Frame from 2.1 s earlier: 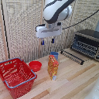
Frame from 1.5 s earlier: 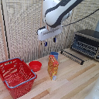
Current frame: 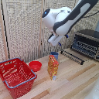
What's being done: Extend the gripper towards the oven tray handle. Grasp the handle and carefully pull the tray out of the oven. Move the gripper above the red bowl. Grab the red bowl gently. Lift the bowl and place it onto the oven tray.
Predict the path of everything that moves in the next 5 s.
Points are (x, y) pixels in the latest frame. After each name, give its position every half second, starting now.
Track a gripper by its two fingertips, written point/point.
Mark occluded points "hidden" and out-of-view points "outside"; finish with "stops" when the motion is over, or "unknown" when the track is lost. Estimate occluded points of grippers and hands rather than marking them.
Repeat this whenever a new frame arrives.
dark metal oven tray: (90, 44) (90, 44) (90, 44) (90, 44) (90, 44) (90, 44) (90, 44) (90, 44) (90, 44) (90, 44) (88, 44)
gripper: (67, 38)/(61, 44) (76, 41)/(70, 47) (80, 43)/(74, 49) (81, 44)/(76, 50) (84, 45)/(78, 51) (88, 45)/(82, 50) (90, 46)/(84, 51) (90, 46)/(85, 51) (89, 46)/(88, 47) (88, 47)/(88, 47) (86, 47)/(85, 48)

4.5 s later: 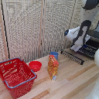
dark metal oven tray: (90, 44) (88, 44) (85, 46) stops
gripper: (88, 47)/(88, 47) (86, 47)/(85, 48) (81, 49)/(80, 50) (77, 51)/(77, 51) (76, 49)/(73, 53) (74, 40)/(69, 46) (73, 35)/(67, 41) (70, 34)/(64, 39) (66, 36)/(59, 41) (59, 39)/(52, 44) (52, 44)/(44, 48)

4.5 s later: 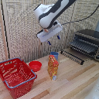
red bowl: (35, 66) (35, 66) (35, 66) (35, 66) (35, 66) (35, 66) (36, 66) (35, 65) (33, 61) (35, 52) (40, 42)
gripper: (59, 39)/(52, 44) (52, 44)/(44, 48) (50, 52)/(41, 54) (48, 59)/(40, 62) (47, 64)/(39, 66) (47, 66)/(39, 68) (45, 66)/(40, 68) (41, 65)/(41, 65) (39, 61)/(39, 61) (41, 53)/(41, 53) (47, 41)/(46, 41)

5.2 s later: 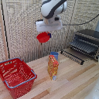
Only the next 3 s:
red bowl: (43, 37) (52, 31) (59, 27) (68, 26) (75, 29) (80, 35) (82, 42)
gripper: (50, 37)/(50, 37) (59, 30)/(59, 30) (66, 27)/(66, 27) (75, 26)/(74, 26) (83, 28)/(83, 28) (88, 36)/(88, 36) (90, 42)/(90, 42)

